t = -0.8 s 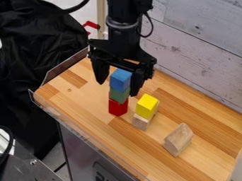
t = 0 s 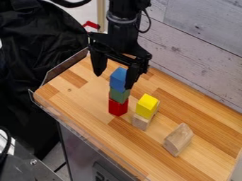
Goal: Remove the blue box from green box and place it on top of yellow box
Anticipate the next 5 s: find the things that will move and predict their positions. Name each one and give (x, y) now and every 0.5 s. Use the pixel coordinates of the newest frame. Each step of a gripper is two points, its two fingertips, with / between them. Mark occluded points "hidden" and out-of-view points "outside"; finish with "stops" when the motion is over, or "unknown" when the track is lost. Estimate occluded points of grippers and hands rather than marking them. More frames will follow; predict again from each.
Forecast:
blue cube: (121, 79) (121, 79) (121, 79) (120, 79) (118, 78) (125, 78) (131, 82) (138, 91) (144, 101) (144, 100) (149, 99)
black robot gripper: (98, 76)/(128, 89) (100, 76)/(128, 88) (102, 77)/(129, 88) (102, 78)/(125, 88) (104, 80)/(123, 87) (111, 80)/(130, 88) (118, 84)/(137, 92) (124, 93)/(144, 102) (131, 102)/(150, 111) (131, 102)/(150, 111) (137, 100)/(156, 109)

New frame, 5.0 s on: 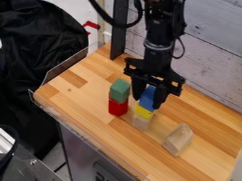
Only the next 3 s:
black robot gripper: (137, 100)/(156, 109) (137, 99)/(157, 108) (136, 98)/(157, 107) (132, 97)/(154, 107) (126, 89)/(154, 99) (119, 80)/(151, 92) (112, 79)/(144, 91)

